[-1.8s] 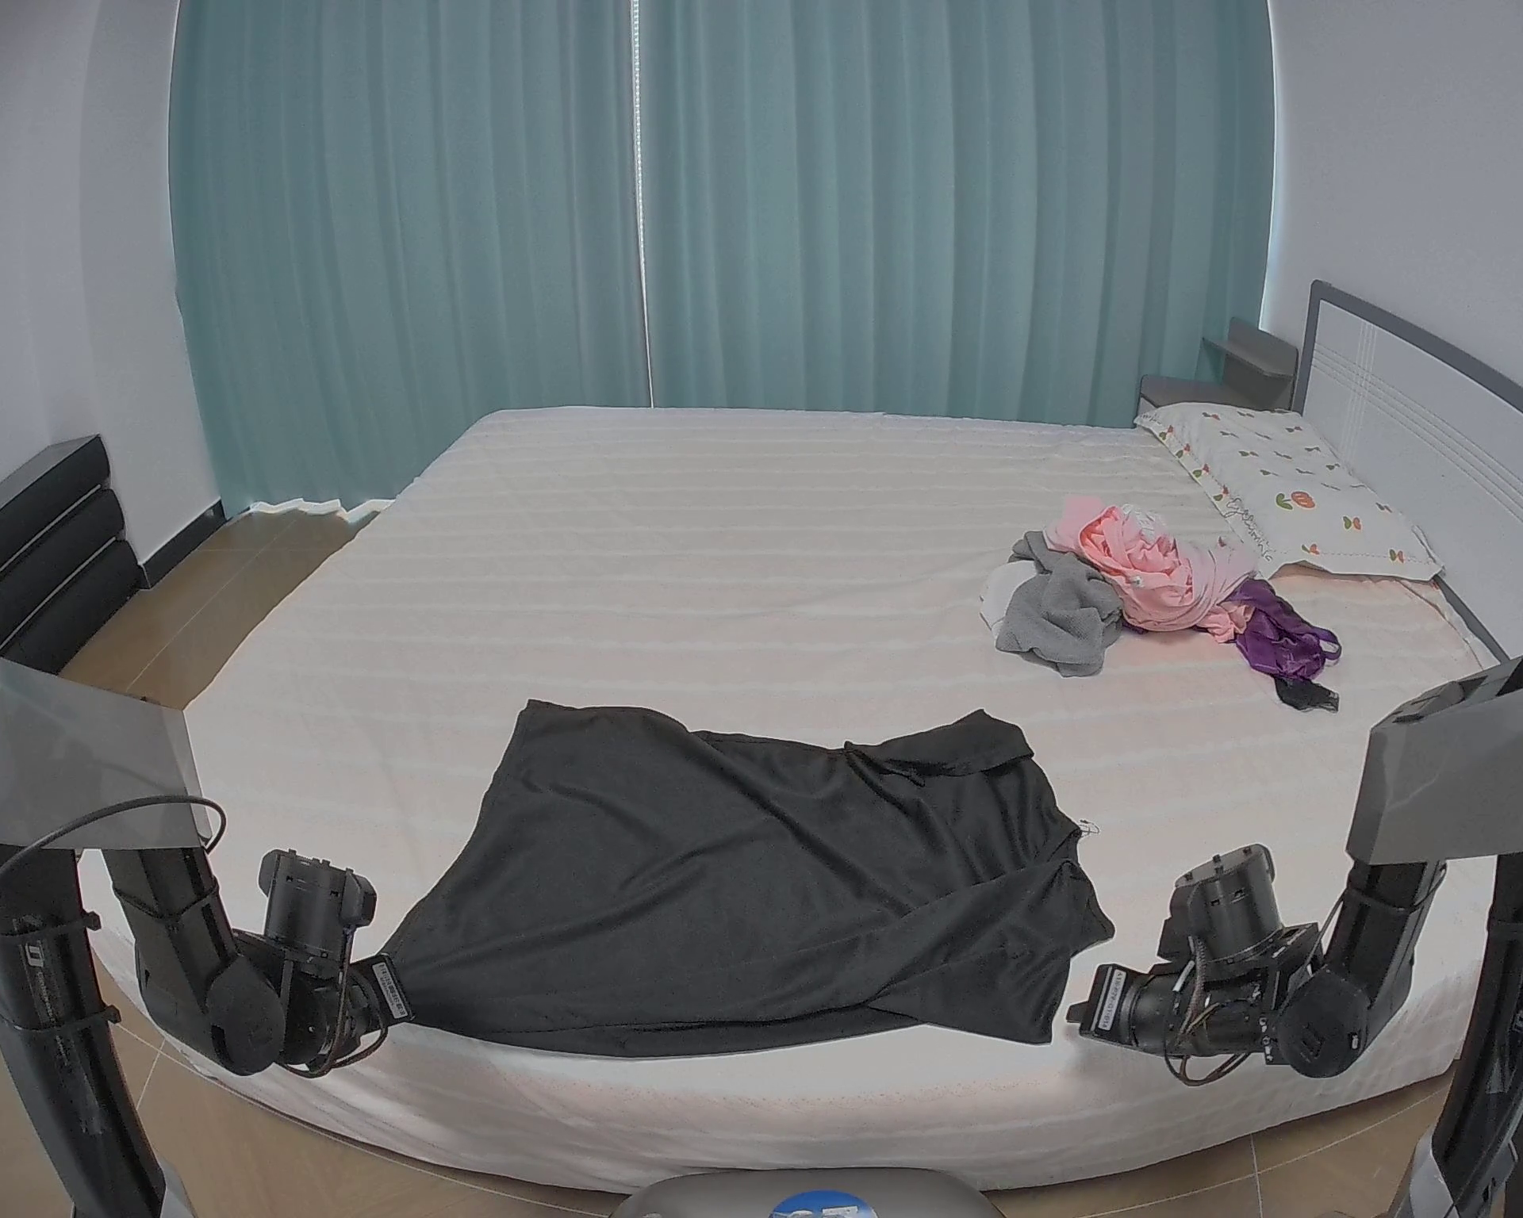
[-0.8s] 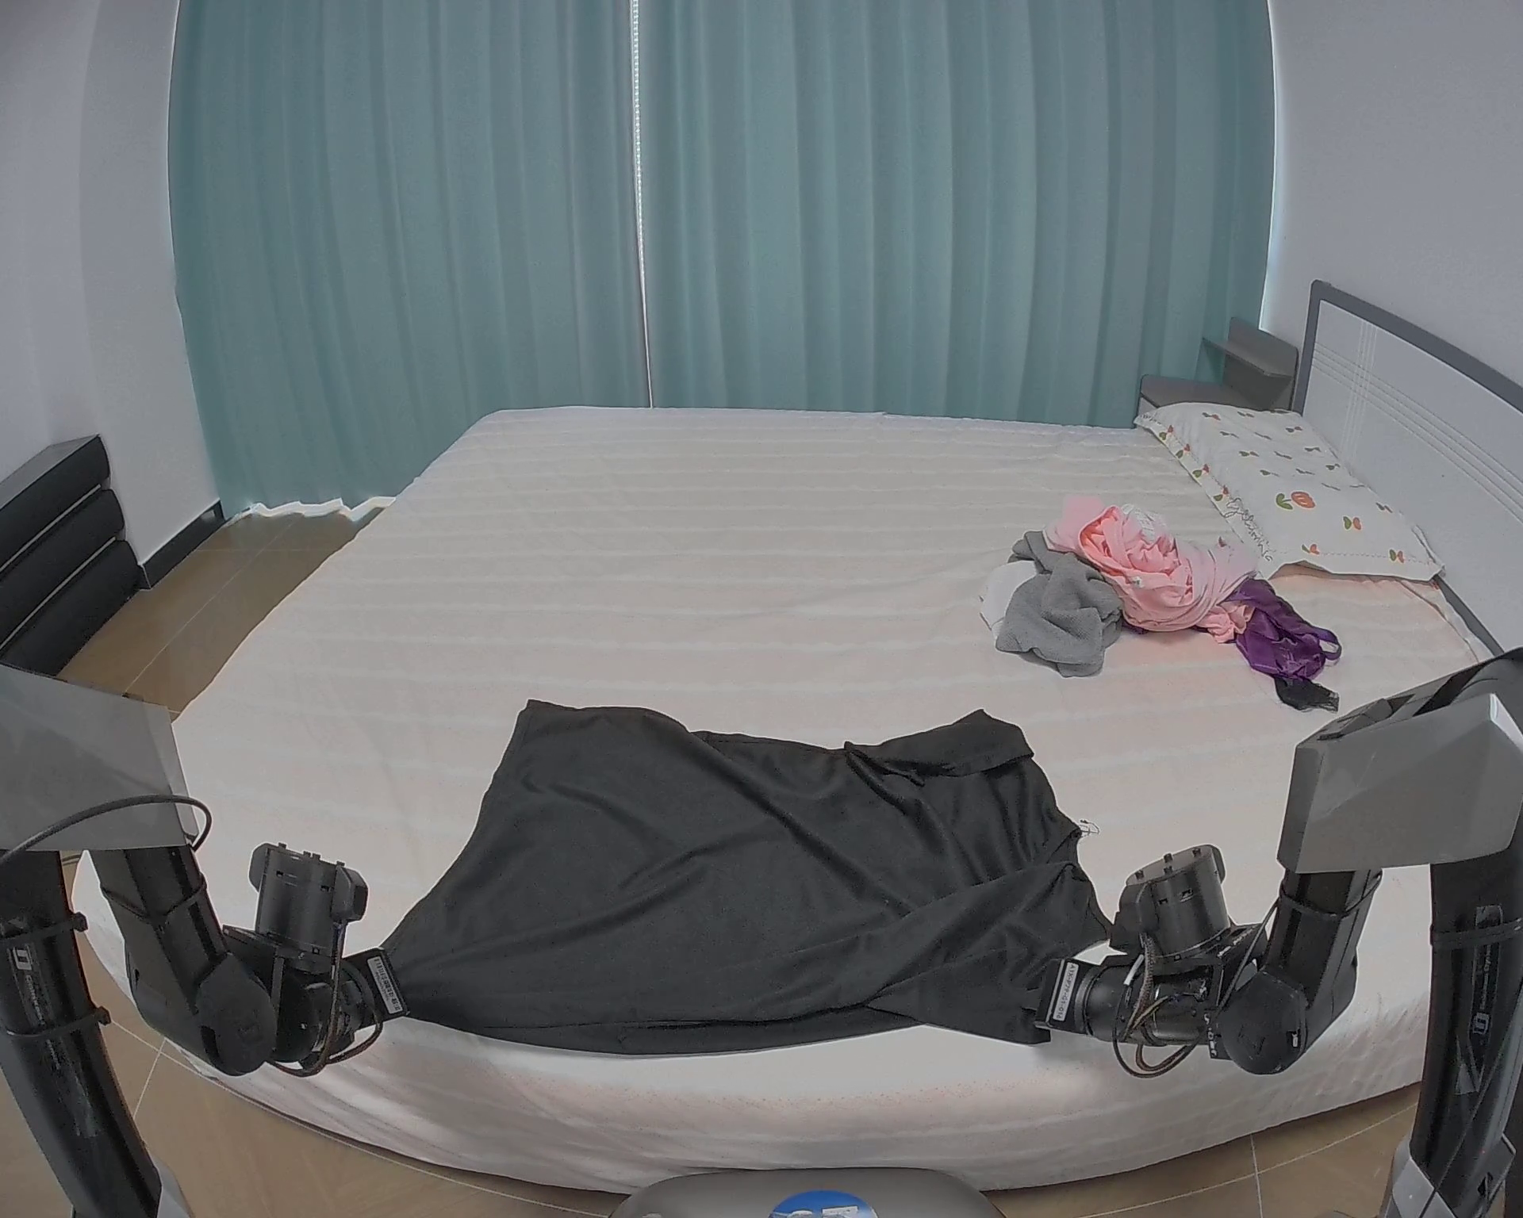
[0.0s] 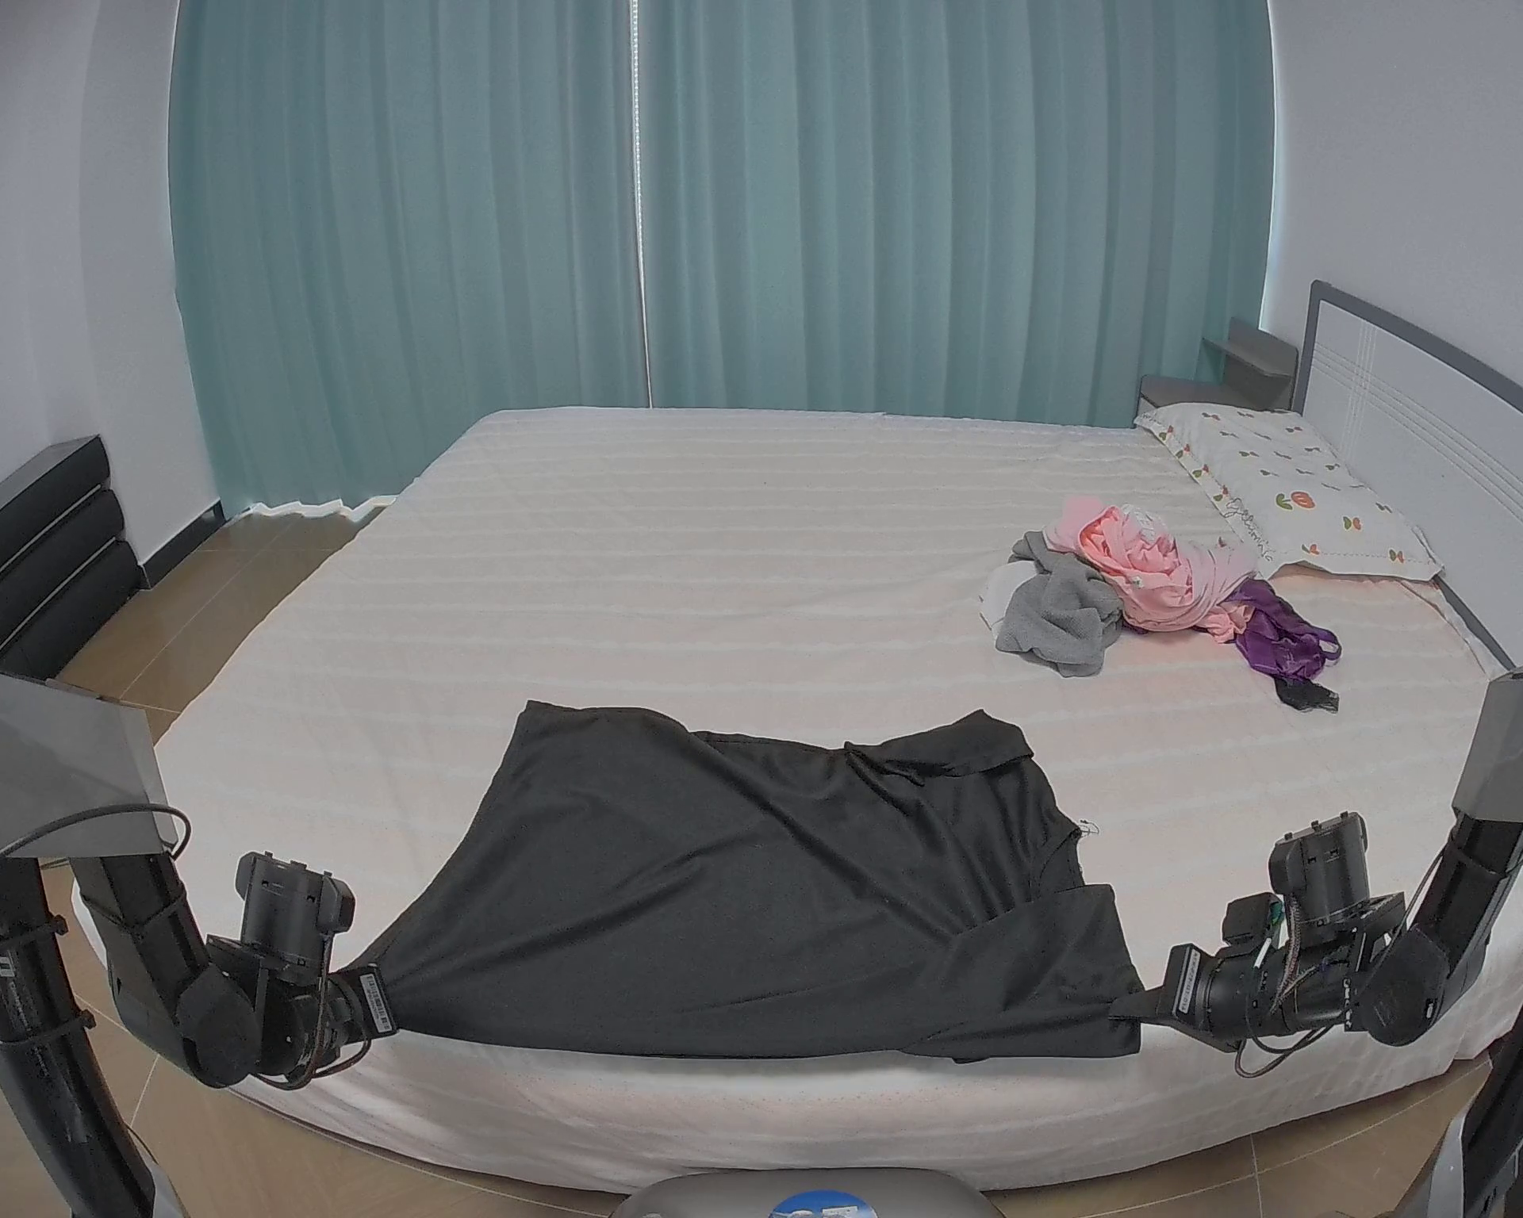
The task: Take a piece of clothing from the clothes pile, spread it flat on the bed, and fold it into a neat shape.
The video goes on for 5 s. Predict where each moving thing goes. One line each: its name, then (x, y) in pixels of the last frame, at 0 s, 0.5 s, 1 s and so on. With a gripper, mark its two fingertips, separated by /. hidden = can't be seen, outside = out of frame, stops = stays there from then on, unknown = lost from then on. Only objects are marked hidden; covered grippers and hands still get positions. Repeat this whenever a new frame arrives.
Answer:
black T-shirt: (766, 892) (759, 911) (759, 923) (759, 925) (768, 925) (780, 927) (783, 933) (785, 963) stops
robot's left gripper: (344, 999)/(350, 998) (330, 1038)/(336, 1037) (356, 1057)/(367, 1057) (299, 1001)/(402, 983) (295, 946)/(390, 907) (313, 943)/(407, 898) (339, 932)/(432, 881) (352, 943)/(446, 895) (378, 894)/(471, 841) (430, 773)/(515, 715) (473, 754)/(545, 700)
robot's right gripper: (1116, 1009)/(1120, 1011) (1142, 1019)/(1145, 1021) (1124, 1033)/(1152, 1037) (1080, 960)/(1157, 989) (1074, 956)/(1150, 989) (1073, 957)/(1149, 990) (1065, 958)/(1142, 991) (1065, 956)/(1141, 990) (1064, 932)/(1137, 971) (1070, 920)/(1141, 964) (1076, 904)/(1144, 953)

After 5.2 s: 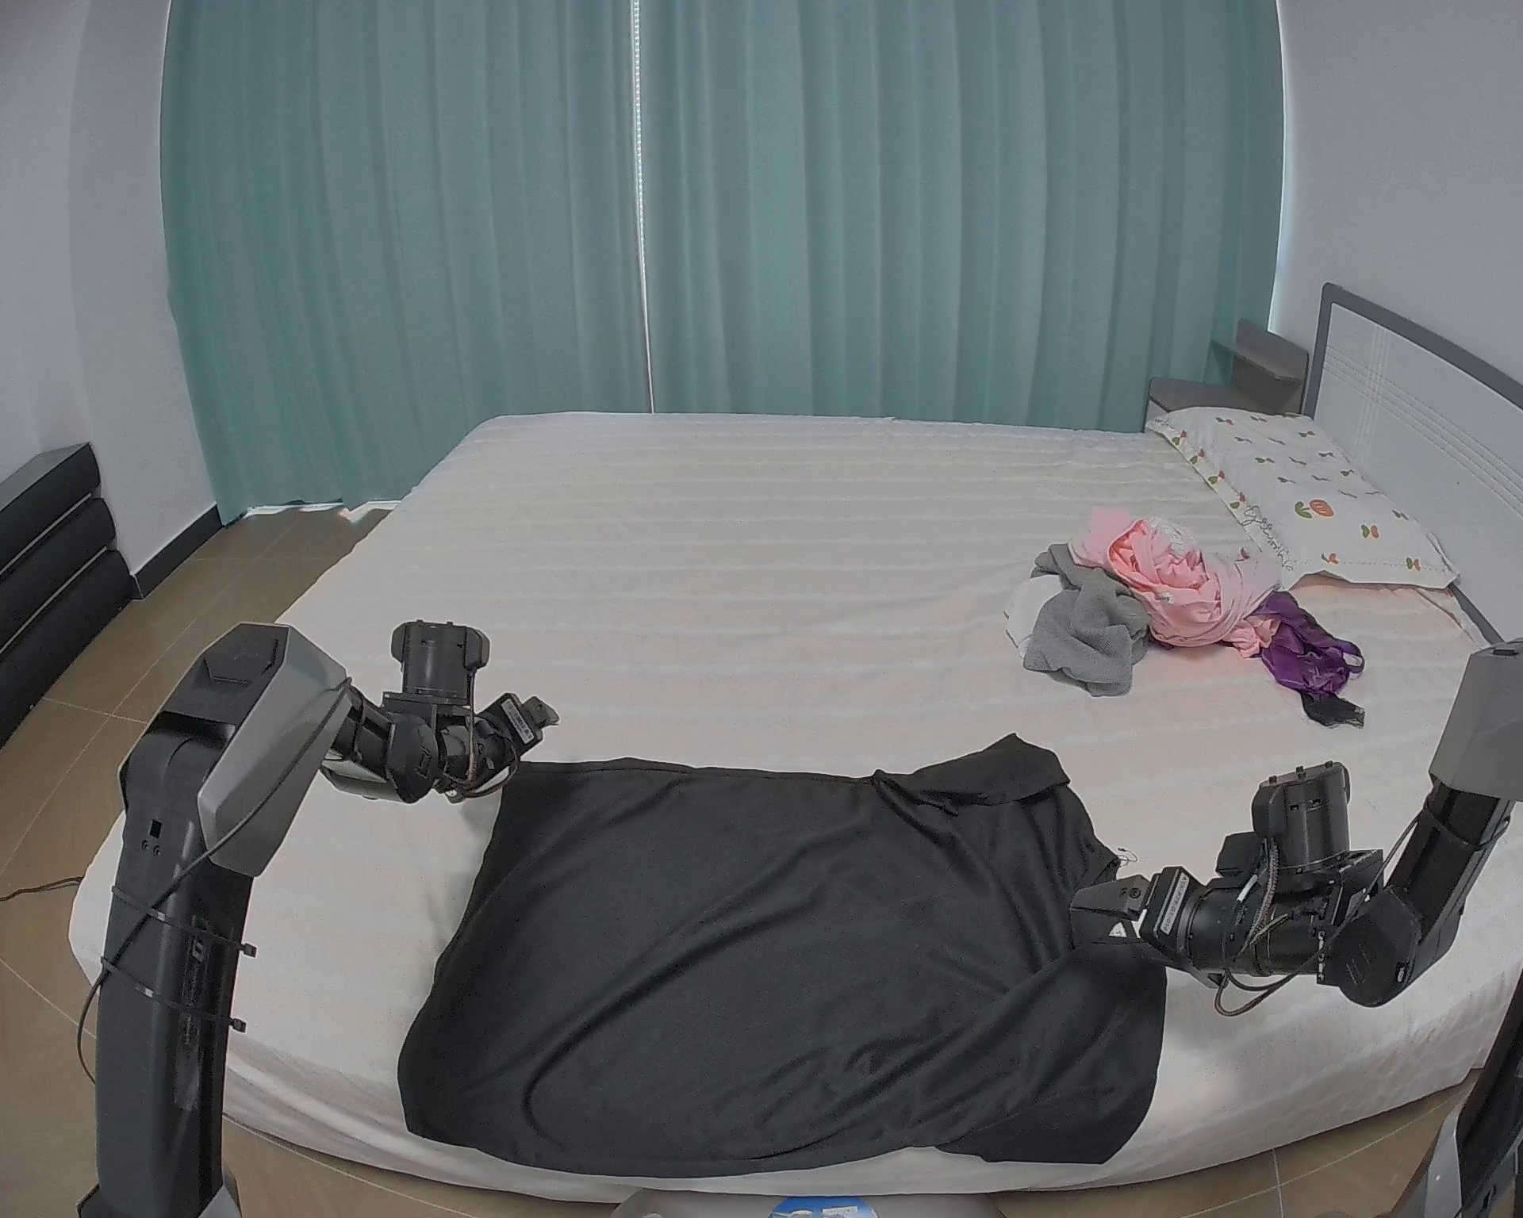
black T-shirt: (785, 968) (785, 968) (778, 959) (771, 954) (769, 952) (769, 950) (774, 921) (782, 892) (784, 892) (785, 907) (785, 911)
robot's left gripper: (483, 769)/(552, 717) (511, 776)/(534, 760) (494, 723)/(498, 720) (469, 704)/(472, 701) (463, 699)/(467, 696) (465, 709)/(468, 705) (449, 672)/(453, 668) (433, 637)/(436, 633) (444, 668)/(447, 664) (457, 723)/(475, 705) (421, 766)/(481, 704)
robot's right gripper: (1078, 902)/(1146, 951) (1079, 877)/(1145, 928) (1066, 808)/(1133, 861) (1043, 757)/(1109, 808) (1026, 765)/(1095, 806) (1055, 791)/(1059, 793) (1087, 705)/(1091, 708) (1098, 617)/(1101, 620) (1085, 648)/(1089, 651) (1058, 699)/(1076, 713) (1053, 695)/(1115, 749)

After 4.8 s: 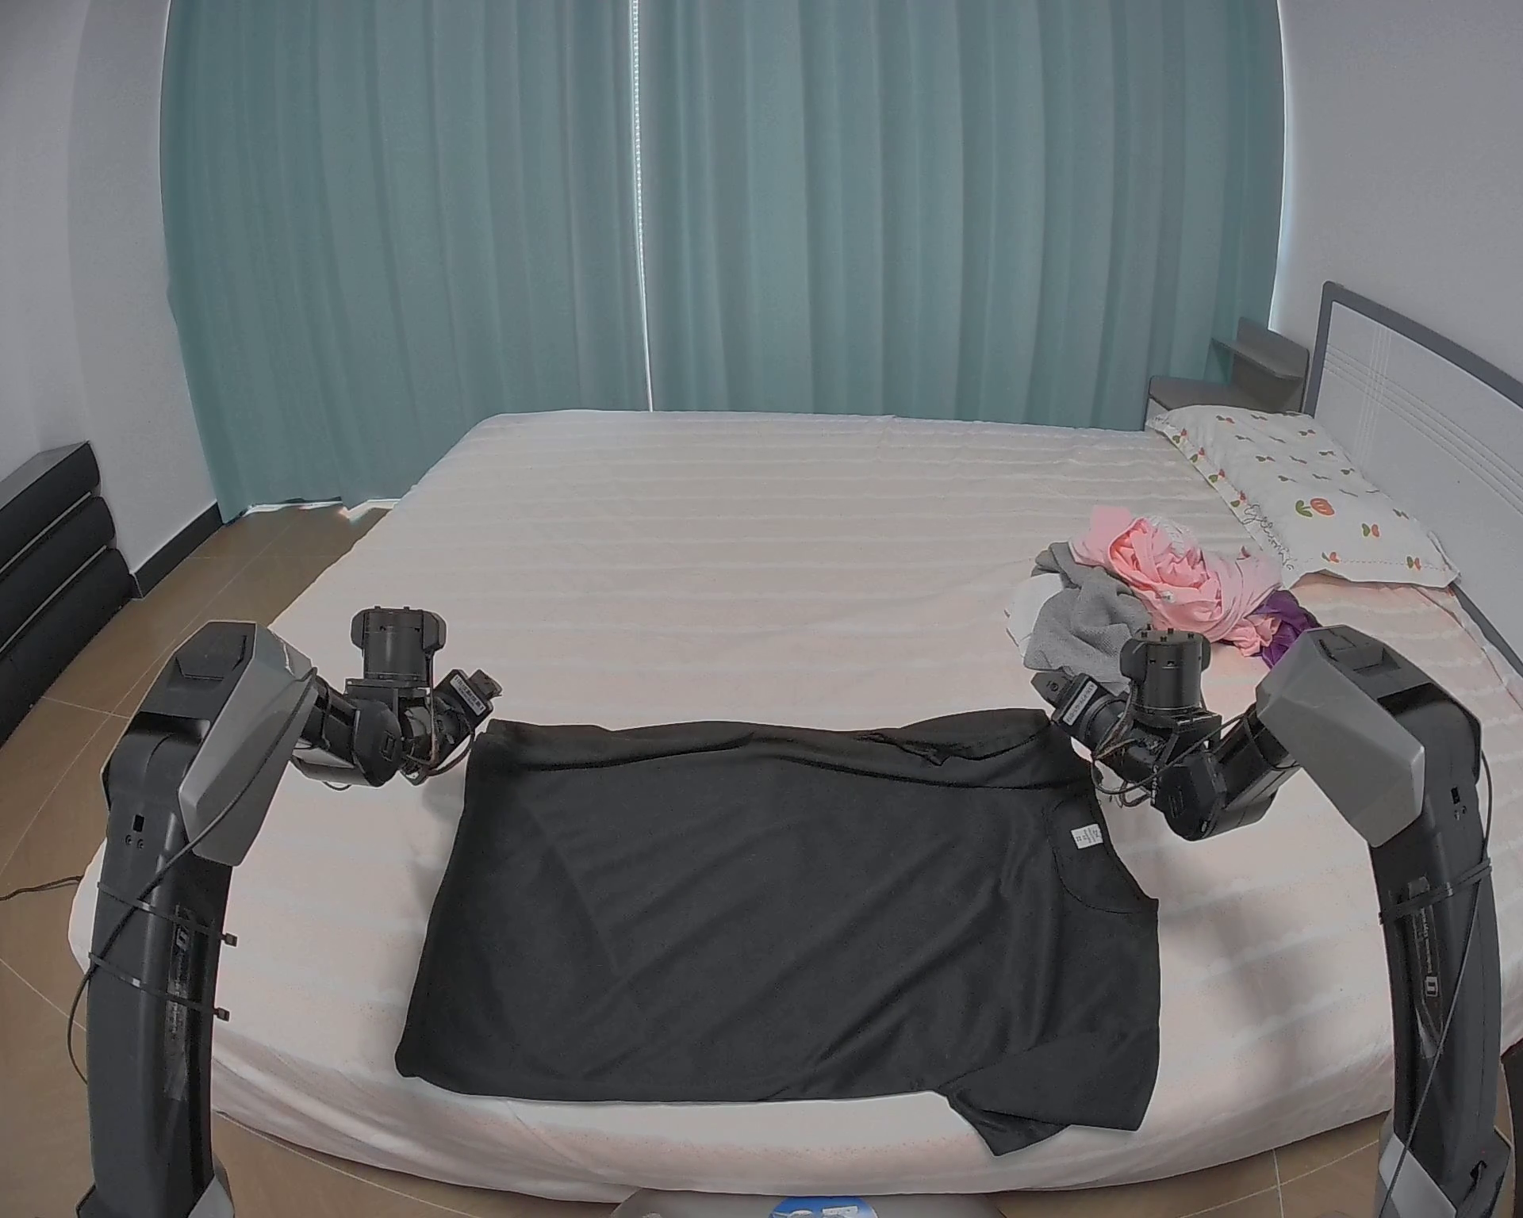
black T-shirt: (785, 911) (785, 911) (785, 911) (784, 901) (772, 893) (754, 890) (735, 887) (738, 873) (740, 860) stops
robot's left gripper: (432, 750)/(491, 690) (398, 836)/(464, 771) (366, 962)/(442, 889) (377, 981)/(454, 906) (378, 983)/(455, 908) (383, 984)/(462, 910) (385, 989)/(464, 917) (386, 992)/(465, 920) (390, 1001)/(470, 932) (386, 1020)/(470, 967) (375, 1008)/(456, 959)
robot's right gripper: (1045, 683)/(1107, 734) (1063, 761)/(1127, 819) (1074, 892)/(1144, 943) (1070, 922)/(1141, 970) (1069, 924)/(1140, 972) (1068, 927)/(1139, 974) (1066, 932)/(1138, 979) (1063, 938)/(1135, 984) (1061, 944)/(1133, 989) stops

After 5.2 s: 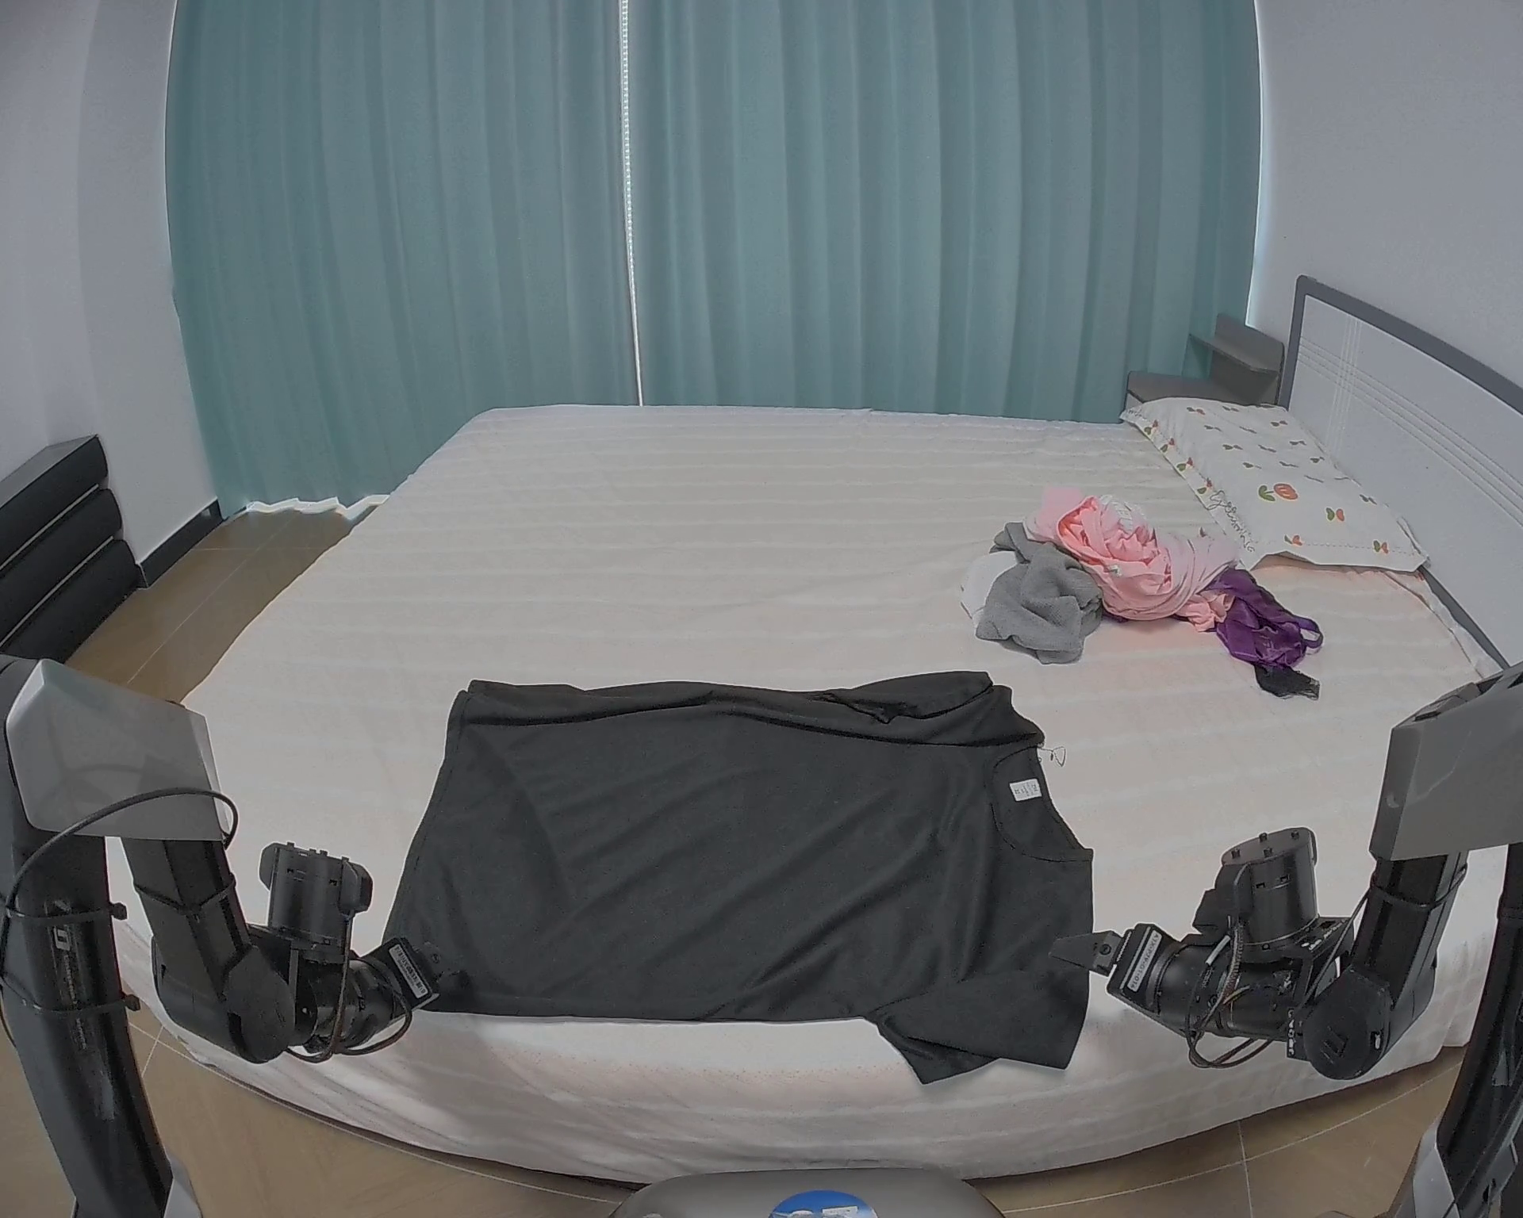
robot's left gripper: (371, 1013)/(450, 963) (387, 976)/(407, 964) (365, 983)/(370, 981) stops
robot's right gripper: (1057, 949)/(1130, 994) (1057, 950)/(1129, 995) (1057, 951)/(1130, 996) (1042, 954)/(1115, 997) (1055, 956)/(1072, 967) (1072, 905)/(1076, 907) (1058, 862)/(1062, 865) (1044, 841)/(1047, 844) (1020, 831)/(1084, 880) (1050, 909)/(1120, 949) (1039, 972)/(1113, 1001)

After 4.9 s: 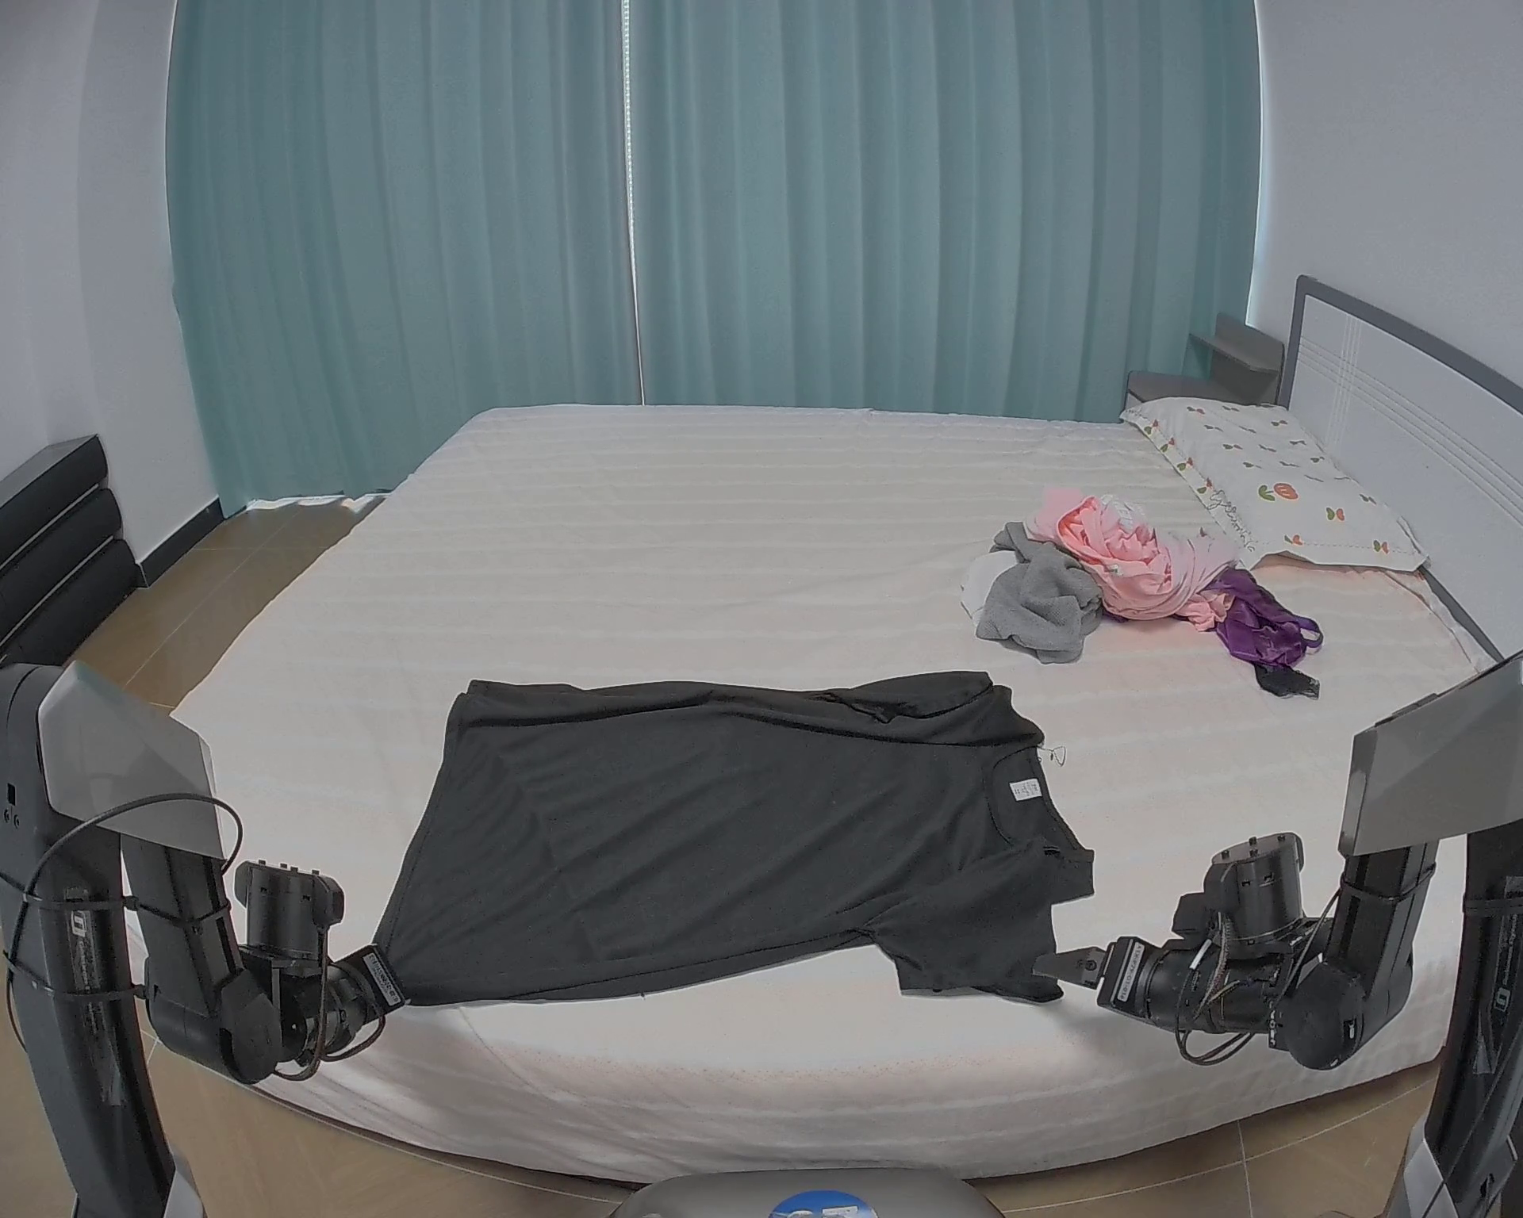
black T-shirt: (733, 835) (733, 835) (733, 835) (733, 837) (738, 847) stops
robot's right gripper: (1042, 964)/(1115, 995) (1021, 977)/(1097, 1004) (1004, 941)/(1077, 970) (1051, 965)/(1055, 966) (1090, 1001)/(1094, 1003) (1101, 1064)/(1105, 1064) (1064, 1047)/(1119, 1054) (1041, 956)/(1116, 978) (1047, 920)/(1102, 941) (1097, 905)/(1101, 907) (1079, 875)/(1085, 878)

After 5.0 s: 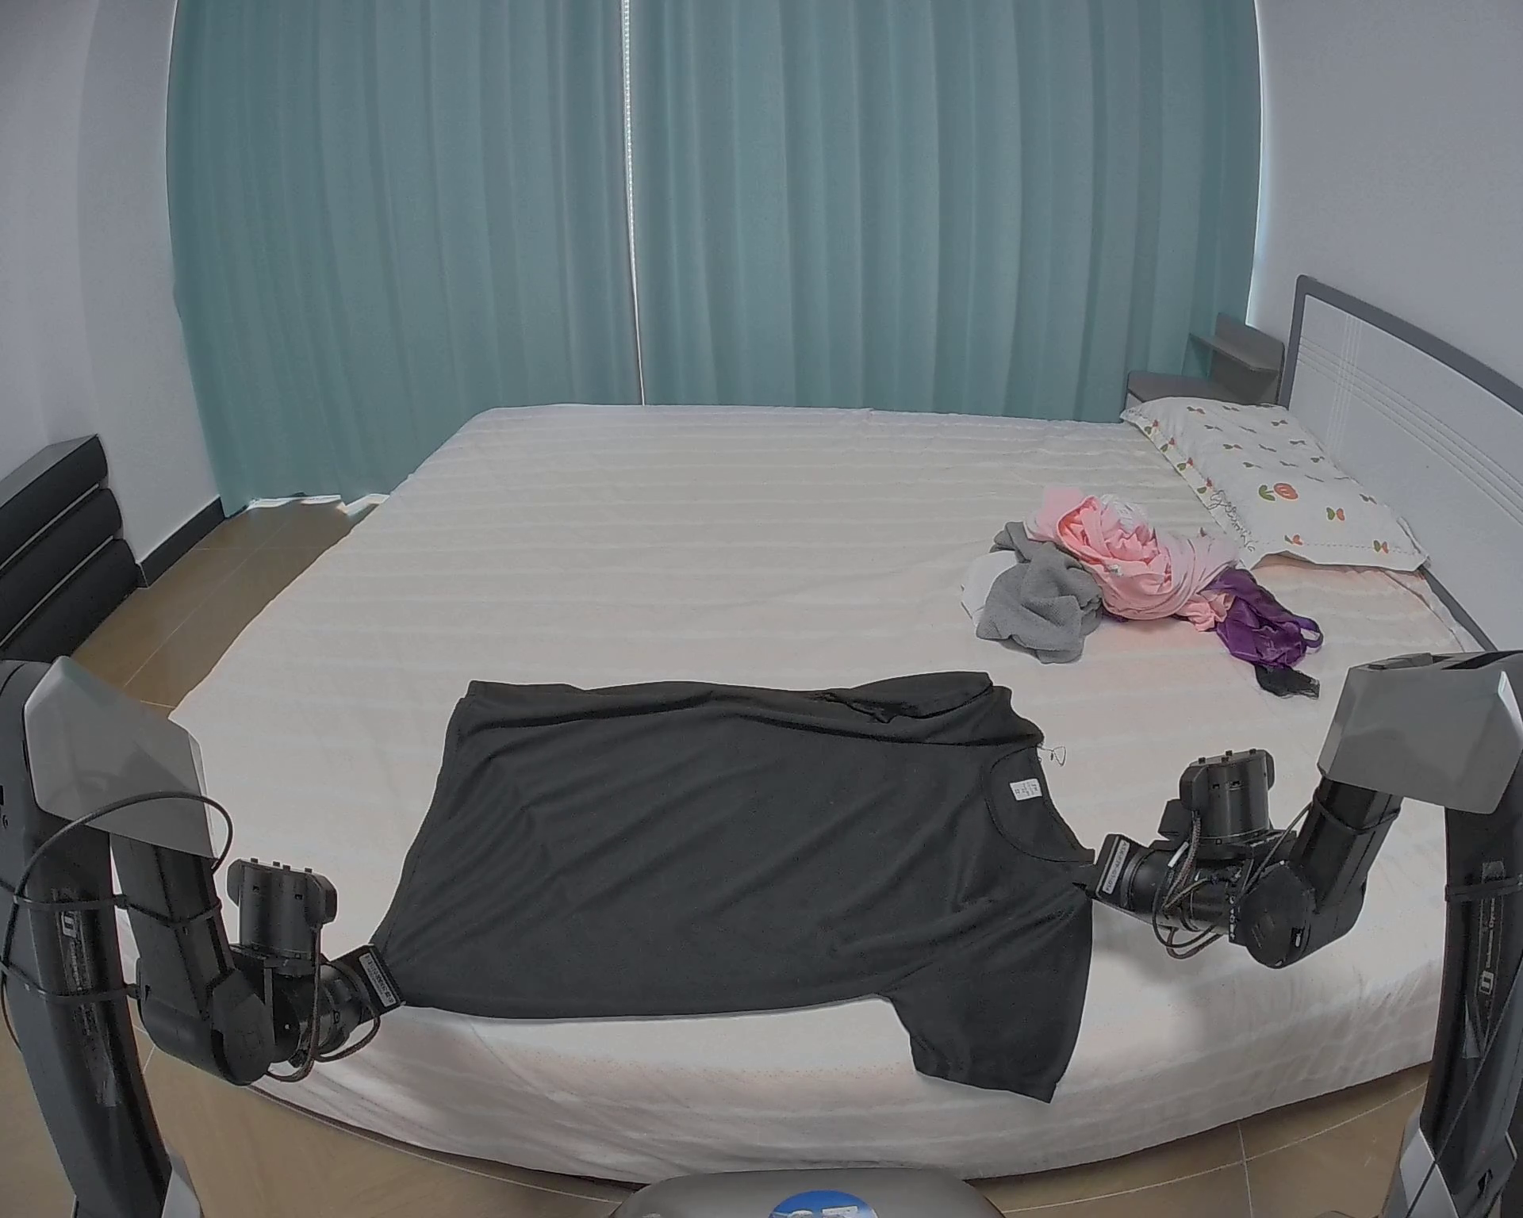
black T-shirt: (745, 854) (745, 854) (745, 855) (745, 856) (745, 856) (745, 856) (747, 856) (749, 856) (752, 870) (755, 890) (759, 911)
robot's left gripper: (366, 985)/(370, 982) (366, 984)/(370, 982) (365, 984)/(369, 982) (365, 984)/(369, 982) (365, 984)/(369, 982) (364, 984)/(368, 982) (356, 973)/(360, 971) (345, 983)/(350, 981) (336, 1002)/(341, 1001) (328, 1030)/(333, 1030) (320, 1050)/(326, 1050)
robot's right gripper: (1079, 875)/(1085, 878) (1048, 895)/(1118, 926) (1024, 978)/(1096, 991) (1011, 985)/(1083, 999) (1006, 978)/(1078, 991) (1062, 990)/(1066, 990) (1098, 991)/(1102, 992) (1119, 987)/(1122, 988) (1129, 1015)/(1132, 1016) (1138, 1046)/(1141, 1047) (1155, 1060)/(1158, 1060)

